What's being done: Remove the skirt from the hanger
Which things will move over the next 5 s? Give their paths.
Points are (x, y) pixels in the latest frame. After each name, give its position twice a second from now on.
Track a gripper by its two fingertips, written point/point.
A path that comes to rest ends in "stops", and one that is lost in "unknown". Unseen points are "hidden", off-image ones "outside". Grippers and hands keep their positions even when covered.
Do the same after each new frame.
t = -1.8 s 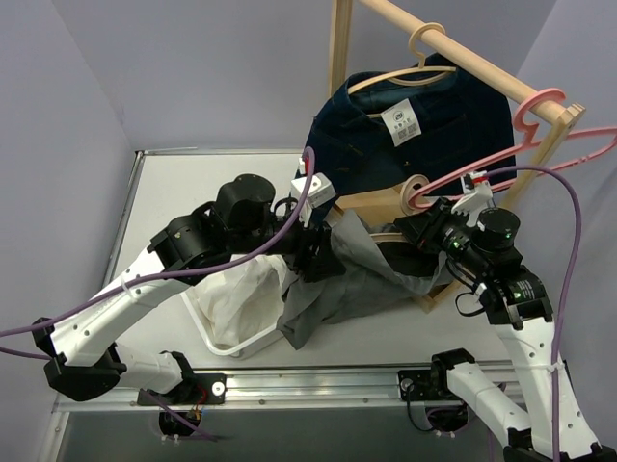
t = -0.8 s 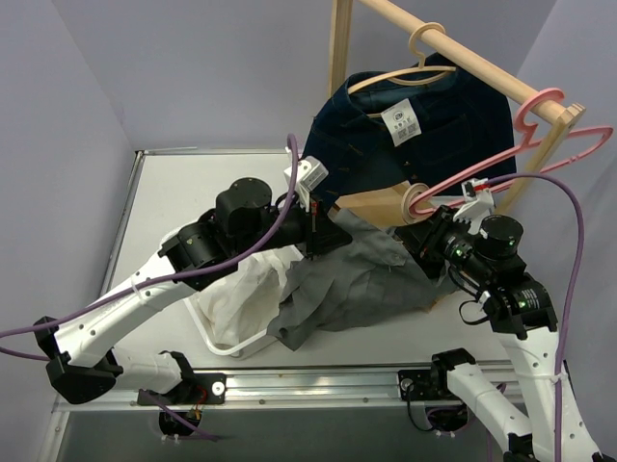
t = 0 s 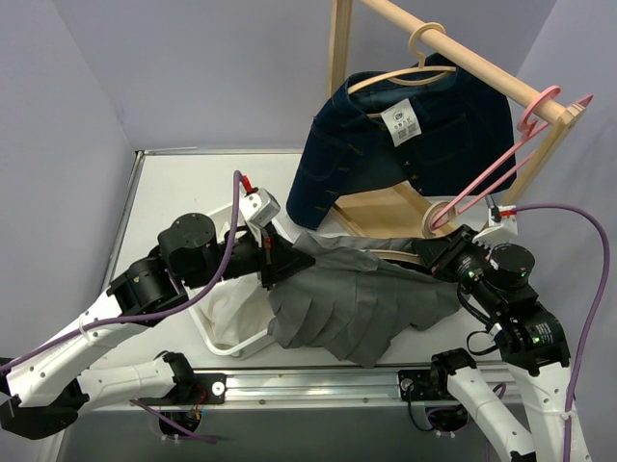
gray pleated skirt: (362, 296) (364, 298) (370, 310) (378, 321) (379, 320) (381, 316) (377, 307) (338, 270) (251, 210) (209, 228) (252, 265)
tan rounded hanger: (397, 258) (396, 258) (401, 252) (422, 255) (456, 276) (479, 304) (490, 319) (488, 318) (476, 314) (464, 309) (468, 313)
pink hanger: (519, 158) (519, 157) (535, 158) (527, 163) (516, 166) (513, 164) (506, 162) (502, 169) (502, 176) (512, 177) (508, 180)
robot's left gripper: (313, 258)/(313, 258) (306, 268)/(306, 269) (311, 273)/(318, 283) (329, 278)/(346, 299) (360, 312)/(383, 342) (370, 313)/(393, 338) (369, 318)/(370, 319) (326, 208)/(327, 209) (232, 168)/(233, 168) (158, 164)/(159, 164) (240, 212)/(241, 212)
robot's right gripper: (418, 241)/(420, 242) (418, 242)/(420, 243) (431, 228)/(433, 229) (429, 219)/(431, 221) (519, 261)/(520, 261) (527, 285)/(528, 286) (527, 286)/(528, 286) (526, 287)/(527, 288) (513, 284)/(514, 284) (501, 278)/(502, 279) (506, 282)/(507, 283)

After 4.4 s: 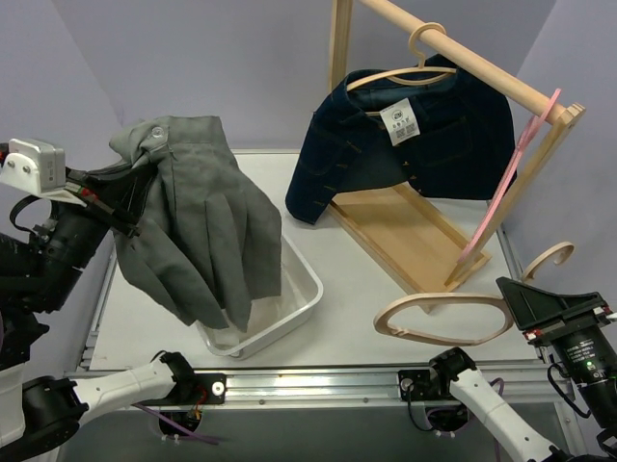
gray pleated skirt: (198, 218) (250, 263) (256, 269) (251, 274) (247, 274) stops
tan rounded hanger: (463, 308) (467, 312) (472, 316) (448, 314) (428, 306) (420, 303) (420, 304) (423, 306) (422, 306) (420, 301) (408, 285)
pink hanger: (513, 176) (508, 180) (508, 180) (508, 180) (508, 180) (507, 177) (497, 173) (502, 167) (505, 164) stops
robot's left gripper: (156, 161)/(157, 161) (231, 206)/(232, 207) (236, 222)/(237, 222) (218, 261)/(219, 260) (208, 263)/(224, 258) (203, 244)/(237, 233) (290, 205)/(311, 226) (329, 254)/(343, 288) (328, 255)/(342, 292) (338, 262)/(350, 297) (356, 285)/(357, 287)
robot's right gripper: (501, 278)/(502, 279) (505, 282)/(506, 283) (511, 286)/(512, 286) (483, 286)/(484, 287) (456, 275)/(458, 275) (445, 272)/(447, 273) (443, 275)/(446, 276) (447, 277)/(449, 278) (447, 277)/(449, 278) (446, 275)/(448, 276) (442, 262)/(444, 263)

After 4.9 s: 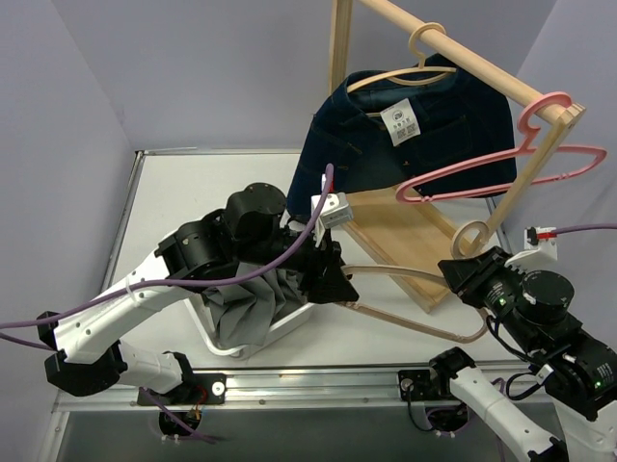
tan rounded hanger: (418, 292) (369, 257) (332, 213) (352, 171) (412, 137) (450, 125) (463, 140) (460, 148) (465, 153) (466, 150) (465, 141)
pink hanger: (505, 164) (505, 162) (505, 163) (504, 164) (501, 168) (497, 173) stops
robot's left gripper: (352, 278)/(359, 296) (328, 265)/(329, 266) (281, 253)/(282, 255) (305, 203)/(307, 205) (354, 156)/(355, 158) (388, 158)/(389, 159) (363, 167)/(386, 194) (291, 94)/(322, 117) (329, 93)/(349, 119) (346, 105)/(351, 111) (352, 111)/(357, 115)
robot's right gripper: (442, 263)/(445, 264) (452, 254)/(477, 265) (493, 269)/(514, 280) (495, 273)/(513, 285) (498, 267)/(516, 279) (486, 264)/(505, 277) (477, 260)/(497, 273) (471, 262)/(492, 274) stops

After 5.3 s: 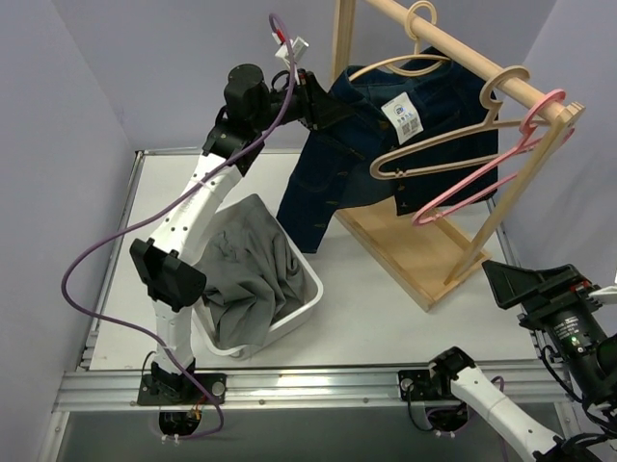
tan rounded hanger: (468, 139) (467, 139) (468, 142) (473, 145) (473, 149) (472, 153) (472, 153) (472, 151) (472, 150) (472, 146) (472, 142)
dark blue denim skirt: (391, 146) (390, 149) (357, 170) (331, 218) (339, 255) (347, 276) (347, 277) (343, 275) (340, 274) (350, 278) (369, 284)
light beige arched hanger: (410, 75) (407, 77) (376, 110) (355, 177) (366, 226) (376, 255) (375, 255) (370, 252) (371, 251) (385, 259) (403, 266)
robot's left gripper: (349, 106)/(354, 108) (347, 111)/(352, 113) (308, 142)/(315, 146) (290, 208)/(297, 212) (305, 261)/(311, 266) (310, 274)/(316, 280) (310, 277)/(316, 283) (308, 275)/(315, 281) (313, 274)/(320, 279) (301, 267)/(319, 286) (300, 284)/(301, 284)
robot's right gripper: (487, 262)/(508, 274) (485, 263)/(507, 274) (470, 257)/(495, 267) (446, 252)/(471, 262) (410, 253)/(423, 257) (394, 229)/(399, 230) (387, 227)/(392, 229) (376, 229)/(380, 230) (374, 229)/(375, 229) (396, 239)/(397, 239) (423, 250)/(424, 250)

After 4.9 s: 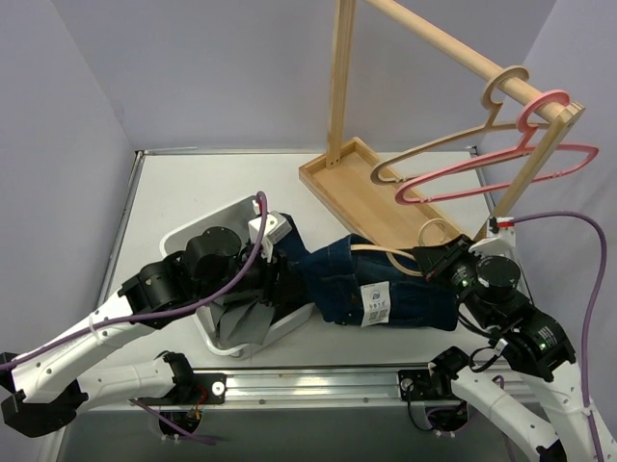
dark blue denim skirt: (366, 282) (379, 290) (379, 290) (376, 294) (347, 285) (265, 190) (216, 189) (206, 236) (245, 260) (256, 278) (256, 278)
light beige arched hanger: (401, 265) (411, 270) (421, 270) (424, 264) (414, 237) (433, 241) (422, 245) (419, 250) (430, 263) (406, 268) (401, 275)
robot's left gripper: (296, 281)/(304, 288) (295, 276)/(295, 276) (294, 276)/(294, 277) (307, 280)/(307, 280) (311, 233)/(312, 233) (216, 118)/(216, 118) (139, 95)/(140, 96) (175, 155)/(176, 155) (217, 203)/(218, 203) (239, 272)/(239, 272) (219, 269)/(248, 254)
robot's right gripper: (416, 248)/(417, 249) (444, 261)/(445, 261) (469, 271)/(470, 271) (466, 266)/(466, 267) (455, 216)/(456, 217) (484, 232)/(485, 232) (471, 230)/(472, 231) (470, 237)/(471, 237) (484, 250)/(485, 250) (444, 248)/(445, 248) (435, 251)/(436, 251)

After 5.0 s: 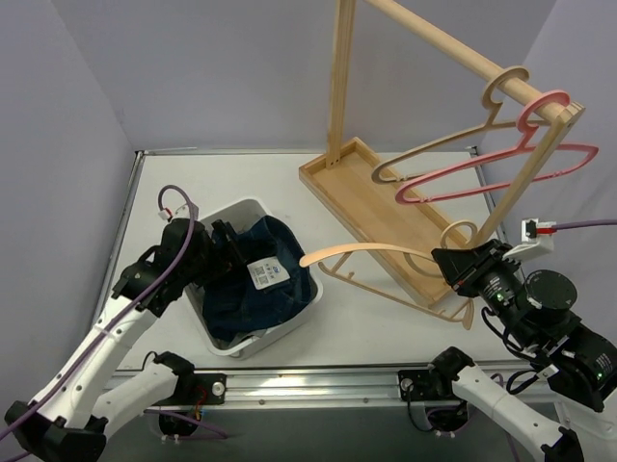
light beige arched hanger: (401, 274) (402, 281) (404, 288) (402, 285) (385, 271) (346, 240) (314, 178) (365, 125) (417, 102) (436, 113) (434, 107)
robot's left gripper: (219, 270)/(247, 254) (243, 223)/(276, 227) (317, 238)/(332, 268) (340, 266)/(351, 300) (339, 273)/(344, 281) (298, 250)/(305, 257) (276, 193)/(285, 198) (325, 130)/(334, 136) (357, 121)/(366, 128) (381, 136)/(388, 141) (362, 157)/(391, 176)
robot's right gripper: (435, 251)/(436, 251) (429, 257)/(430, 257) (431, 262)/(432, 263) (425, 260)/(426, 260) (421, 254)/(427, 255) (461, 250)/(488, 258) (489, 265)/(512, 276) (471, 266)/(495, 277) (470, 265)/(494, 277) (470, 265)/(494, 277) (447, 270)/(478, 283)

